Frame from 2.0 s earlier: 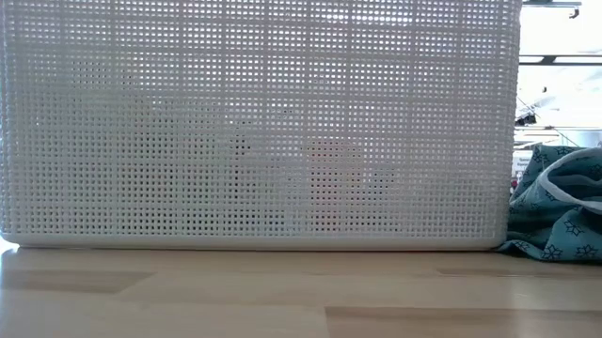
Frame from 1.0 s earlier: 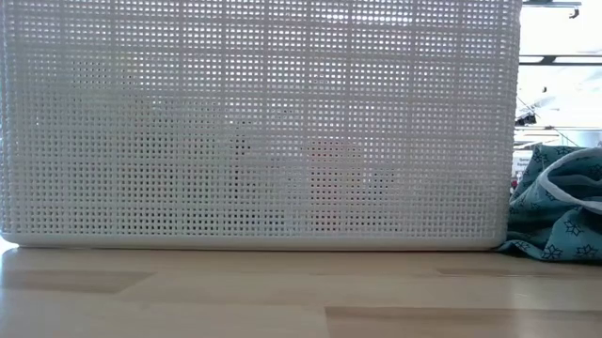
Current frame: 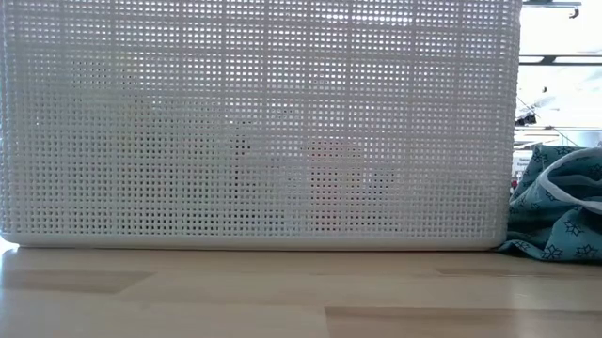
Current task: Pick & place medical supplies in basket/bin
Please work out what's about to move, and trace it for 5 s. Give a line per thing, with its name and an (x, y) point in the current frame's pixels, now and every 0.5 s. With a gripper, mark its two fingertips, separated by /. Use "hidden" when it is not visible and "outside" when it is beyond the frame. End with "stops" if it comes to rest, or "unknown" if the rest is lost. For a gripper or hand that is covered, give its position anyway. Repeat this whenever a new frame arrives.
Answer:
small white medical supply packet: hidden hidden hidden hidden hidden hidden hidden hidden (328, 49) (332, 112) (341, 144)
black robot gripper: outside outside outside outside outside outside outside outside (322, 33)/(331, 33) (323, 98)/(332, 98) (331, 127)/(341, 127)

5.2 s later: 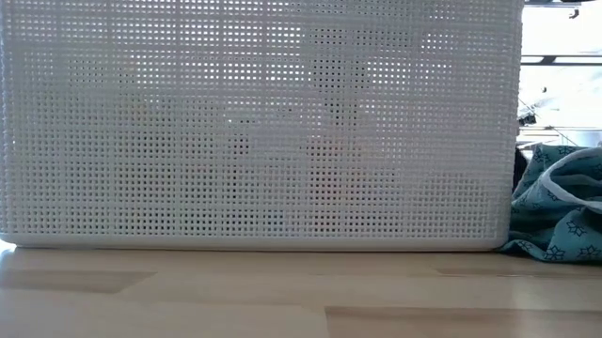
small white medical supply packet: (346, 148) (345, 156) (342, 165) (354, 208) stops
black robot gripper: (337, 130)/(347, 130) (334, 129)/(345, 129) (328, 128)/(341, 126) (325, 73)/(340, 72) outside outside outside outside outside outside outside

